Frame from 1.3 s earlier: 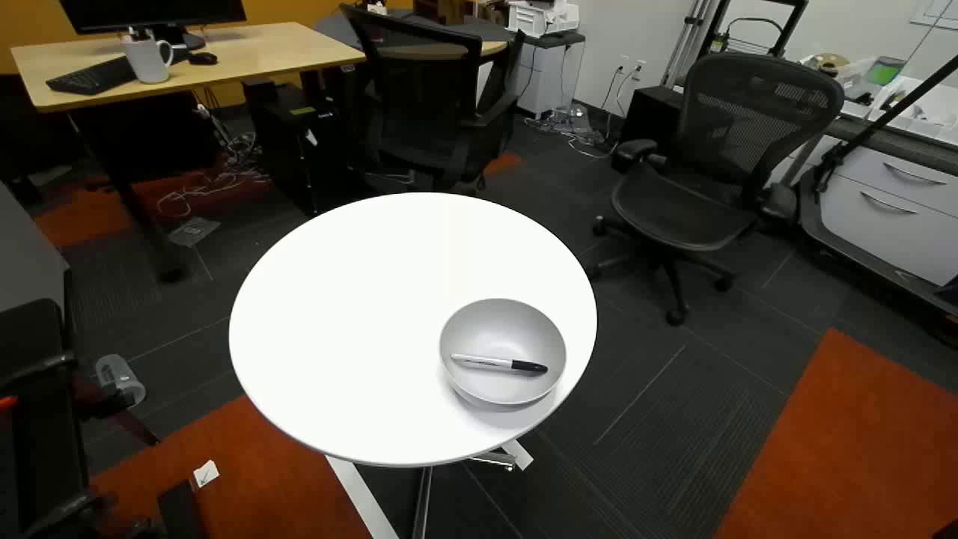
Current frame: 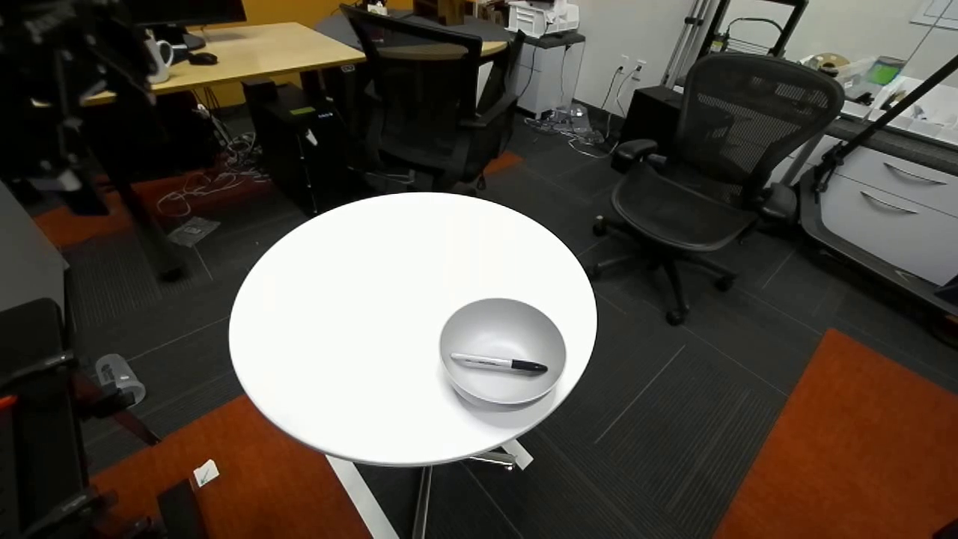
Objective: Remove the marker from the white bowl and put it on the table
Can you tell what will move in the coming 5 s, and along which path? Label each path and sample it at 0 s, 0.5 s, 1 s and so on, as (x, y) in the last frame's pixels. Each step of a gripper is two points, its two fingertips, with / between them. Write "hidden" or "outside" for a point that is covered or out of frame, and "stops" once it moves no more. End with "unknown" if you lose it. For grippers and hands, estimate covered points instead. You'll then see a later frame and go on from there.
gray marker with black cap: (498, 362) (498, 362) (498, 362) (498, 362) (498, 362) (498, 362) (498, 362) (498, 362) (498, 362) (502, 361) (508, 331)
gripper: (113, 208)/(162, 142) (314, 253)/(345, 194) (401, 301)/(422, 246) (452, 329)/(464, 276) (478, 355)/(486, 305) (493, 372)/(500, 322) (503, 377)/(511, 328) (510, 386)/(518, 336) (507, 396)/(514, 356) (515, 380)/(517, 368) (530, 354)/(531, 346)

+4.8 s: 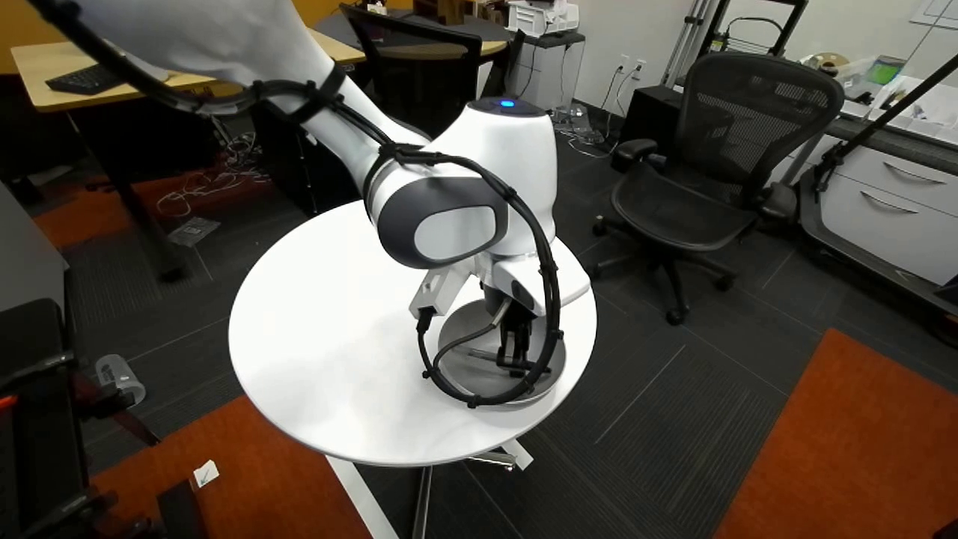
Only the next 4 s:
gray marker with black cap: (504, 361) (506, 287) (398, 213) (303, 184) (290, 200) (296, 219) (306, 237) (310, 250) (310, 250)
gripper: (519, 374)/(520, 366) (531, 300)/(532, 292) (421, 224)/(422, 218) (316, 188)/(316, 183) (311, 204)/(310, 200) (319, 226)/(317, 222) (327, 233)/(320, 222) (332, 236)/(317, 212) unknown

